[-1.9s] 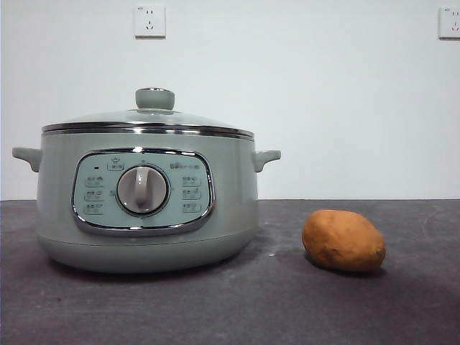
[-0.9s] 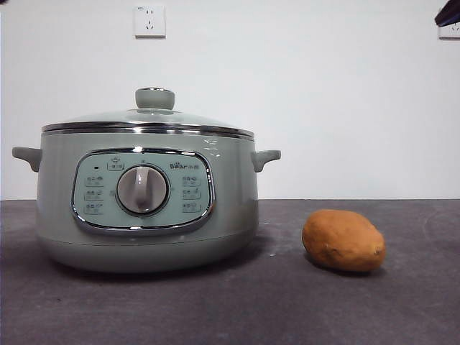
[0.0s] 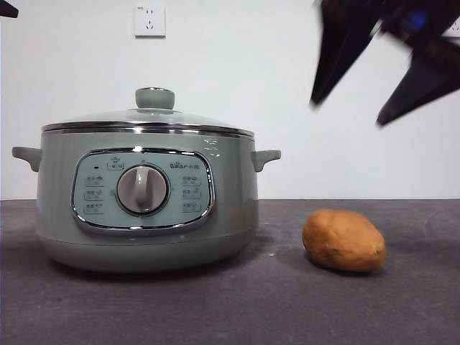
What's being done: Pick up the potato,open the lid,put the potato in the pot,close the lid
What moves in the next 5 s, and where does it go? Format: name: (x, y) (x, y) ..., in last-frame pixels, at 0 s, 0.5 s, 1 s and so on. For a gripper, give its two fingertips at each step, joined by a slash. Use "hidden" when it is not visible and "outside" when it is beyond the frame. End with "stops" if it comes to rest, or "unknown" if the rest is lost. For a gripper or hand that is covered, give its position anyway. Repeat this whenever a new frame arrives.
orange-brown potato: (344, 241) (342, 241) (375, 187) (394, 138) (397, 129) (391, 126) (312, 34) (200, 60) hidden hidden hidden
left gripper: (17, 14)/(17, 0) (17, 15)/(17, 0) (37, 23)/(41, 0) (119, 56)/(149, 38) (135, 100)/(178, 93) (134, 102)/(175, 99) outside outside outside outside outside
right gripper: (314, 104)/(379, 124) (309, 223)/(366, 214) (337, 195)/(399, 179) (354, 145)/(421, 131) (356, 137)/(424, 124) (350, 133)/(419, 121) (281, 25)/(339, 35) (171, 54)/(225, 63) (136, 169)/(186, 176) (140, 129)/(196, 140) outside

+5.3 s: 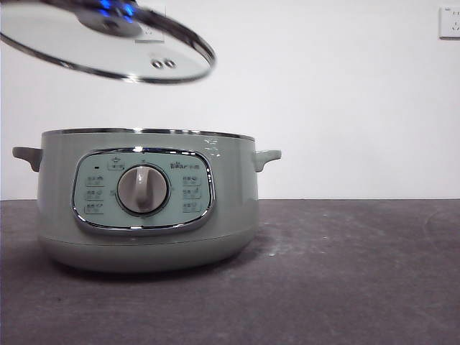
glass lid with knob: (103, 38) (140, 96) (144, 112) (145, 114) (147, 115) (153, 117) stops
left gripper: (95, 6)/(138, 11) (135, 69)/(174, 76) (134, 97)/(174, 99) (134, 103)/(174, 102) (137, 104)/(177, 103) (141, 107)/(180, 105) (140, 107)/(183, 103) (134, 55)/(180, 39) outside outside (2, 59)/(11, 52)

